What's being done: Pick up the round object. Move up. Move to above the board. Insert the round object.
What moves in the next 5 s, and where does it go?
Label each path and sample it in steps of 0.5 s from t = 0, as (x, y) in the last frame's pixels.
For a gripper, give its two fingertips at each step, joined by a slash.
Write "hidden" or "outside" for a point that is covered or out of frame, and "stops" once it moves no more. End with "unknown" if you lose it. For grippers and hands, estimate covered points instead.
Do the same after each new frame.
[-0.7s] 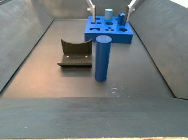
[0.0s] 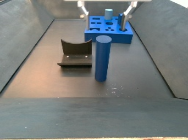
dark blue cylinder: (102, 58) (101, 58) (100, 58) (100, 58) (101, 56) (103, 46) (113, 29) (119, 12) (116, 4) (112, 1) hidden
gripper: (89, 30)/(119, 31) (86, 45)/(115, 45) (94, 53)/(107, 54) (95, 54)/(107, 54) (95, 53)/(108, 53) (96, 39)/(110, 39) (110, 16)/(126, 17) outside outside outside outside

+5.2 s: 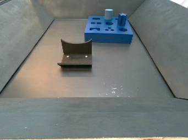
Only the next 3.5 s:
dark blue cylinder: hidden hidden (110, 1) (111, 6) (111, 9) (111, 11) stops
gripper: outside outside outside outside (109, 1)/(116, 2) (107, 3)/(115, 3) (107, 8)/(114, 8) (106, 11)/(113, 11)

